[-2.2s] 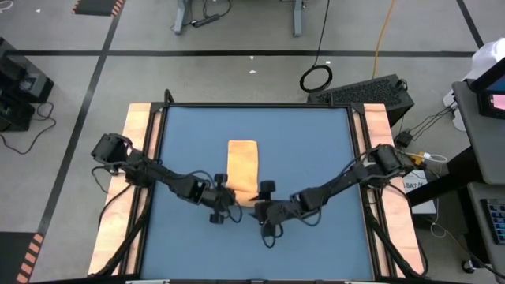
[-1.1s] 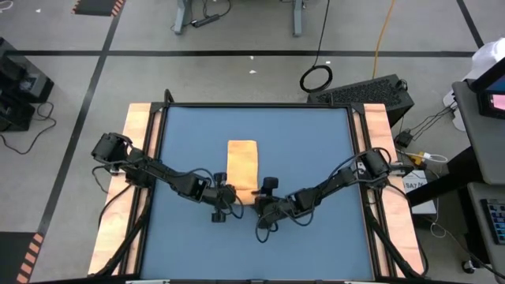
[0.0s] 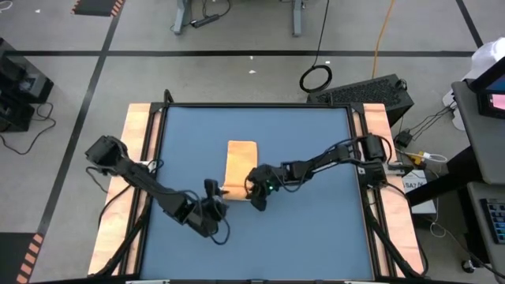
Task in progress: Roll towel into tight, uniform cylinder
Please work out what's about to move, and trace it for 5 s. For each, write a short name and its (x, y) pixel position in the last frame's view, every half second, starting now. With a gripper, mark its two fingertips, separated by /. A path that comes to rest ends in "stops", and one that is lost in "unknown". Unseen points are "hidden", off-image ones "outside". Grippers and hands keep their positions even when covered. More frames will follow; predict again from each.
robot's left gripper: (229, 192)/(229, 206) (231, 189)/(230, 201) (230, 190)/(230, 195) (230, 191)/(230, 196) (229, 190)/(229, 195) (230, 187)/(230, 192) (227, 179)/(229, 192) (229, 185)/(229, 198) (232, 180)/(231, 191) (227, 186)/(227, 190) (226, 190)/(226, 195)
robot's right gripper: (250, 199)/(251, 196) (250, 199)/(251, 196) (254, 200)/(254, 192) (252, 206)/(251, 195) (249, 197)/(250, 186) (250, 193)/(251, 182) (250, 189)/(251, 186) stops

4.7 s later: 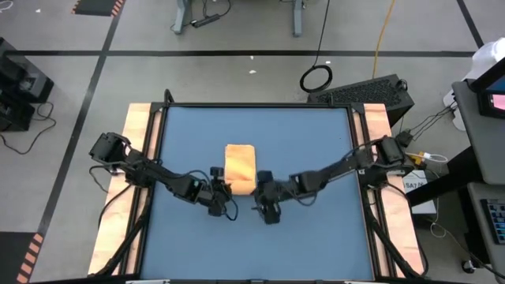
orange towel: (240, 170) (240, 170) (241, 169) (242, 167) (242, 166) (240, 166) (242, 166) (253, 172) (256, 177) stops
robot's left gripper: (227, 188)/(226, 193) (226, 190)/(226, 194) (227, 189)/(227, 194) (228, 184)/(228, 190) (224, 170)/(224, 183) (233, 178)/(231, 191) (229, 177)/(228, 185) (235, 188)/(235, 188) (240, 189)/(240, 190) (234, 181)/(233, 184) (245, 189)/(244, 197)
robot's right gripper: (252, 207)/(250, 195) (250, 200)/(249, 189) (248, 194)/(248, 181) (251, 189)/(251, 181) (252, 189)/(253, 184) (252, 186)/(253, 183) (251, 185)/(252, 180) (265, 196)/(265, 184) (261, 200)/(264, 188) (262, 198)/(263, 194) (261, 199)/(262, 195)

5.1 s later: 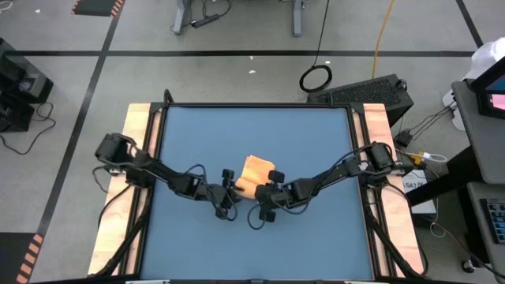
robot's left gripper: (245, 190)/(243, 198) (244, 187)/(244, 196) (245, 180)/(244, 194) (244, 187)/(243, 192) (244, 189)/(244, 195) (245, 188)/(244, 194) (238, 186)/(237, 192) (236, 197)/(235, 203) (238, 182)/(239, 188) (238, 201)/(235, 214) (235, 196)/(233, 212)

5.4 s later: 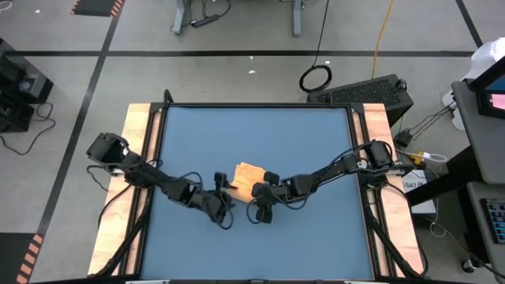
robot's left gripper: (238, 189)/(237, 205) (237, 185)/(235, 198) (238, 189)/(237, 194) (238, 190)/(237, 195) (238, 191)/(237, 196) (239, 186)/(239, 194) (240, 185)/(236, 199) (243, 186)/(241, 199) (245, 181)/(243, 194) (244, 183)/(242, 194) (243, 188)/(241, 194)
robot's right gripper: (258, 204)/(258, 201) (258, 204)/(258, 201) (259, 205)/(260, 196) (254, 216)/(255, 203) (251, 204)/(255, 191) (255, 199)/(259, 190) (256, 199)/(260, 192) (256, 200)/(259, 193) (256, 201)/(259, 193) (260, 206)/(263, 194) (256, 206)/(261, 191)

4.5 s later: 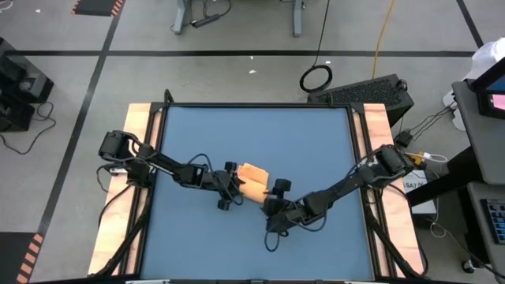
orange towel: (252, 184) (251, 184) (250, 184) (245, 188) (241, 192) (242, 193) stops
robot's left gripper: (244, 183)/(242, 194) (243, 188)/(241, 194) (243, 188)/(242, 195) (237, 194)/(234, 209) (236, 200)/(232, 215) (236, 194)/(236, 207) (237, 198)/(237, 203) stops
robot's right gripper: (260, 206)/(263, 194) (256, 206)/(261, 191) (259, 200)/(262, 193) (258, 202)/(259, 199) (253, 210)/(254, 207) (253, 213)/(254, 210) (263, 214)/(264, 200) (251, 219)/(252, 202) (249, 206)/(252, 190) (248, 204)/(249, 194) (251, 210)/(252, 194)

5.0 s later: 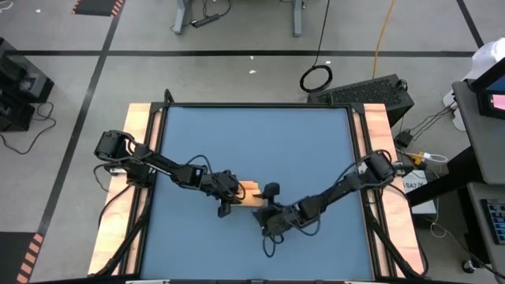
robot's left gripper: (237, 199)/(237, 204) (237, 199)/(237, 204) (237, 199)/(237, 204) (238, 199)/(238, 204) (235, 184)/(235, 199) (236, 187)/(235, 203) (235, 190)/(234, 201) (232, 192)/(231, 198) stops
robot's right gripper: (251, 210)/(252, 194) (250, 209)/(251, 194) (249, 205)/(251, 191) (248, 204)/(248, 197) (248, 202)/(248, 197) (249, 199)/(250, 195) (249, 199)/(249, 195) (260, 198)/(260, 184) (255, 206)/(256, 193) (250, 203)/(250, 190) (241, 202)/(241, 190)

